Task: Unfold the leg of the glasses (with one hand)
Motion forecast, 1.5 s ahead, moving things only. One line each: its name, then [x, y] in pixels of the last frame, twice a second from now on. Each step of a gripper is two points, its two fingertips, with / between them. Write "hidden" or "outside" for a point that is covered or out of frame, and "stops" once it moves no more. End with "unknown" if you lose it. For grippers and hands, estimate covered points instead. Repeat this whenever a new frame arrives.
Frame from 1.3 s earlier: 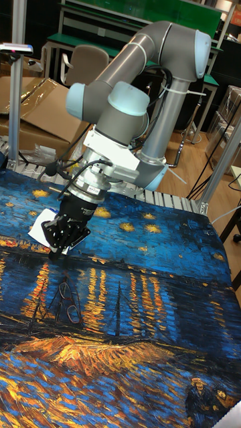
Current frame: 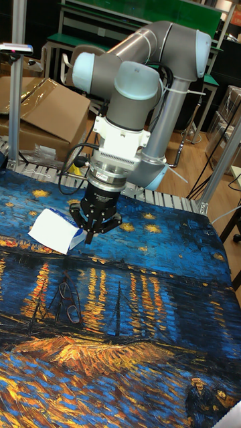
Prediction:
robot gripper: [86, 243]/[89, 244] [84, 248]/[87, 249] [86, 252]/[89, 253] [89, 257]/[92, 257]

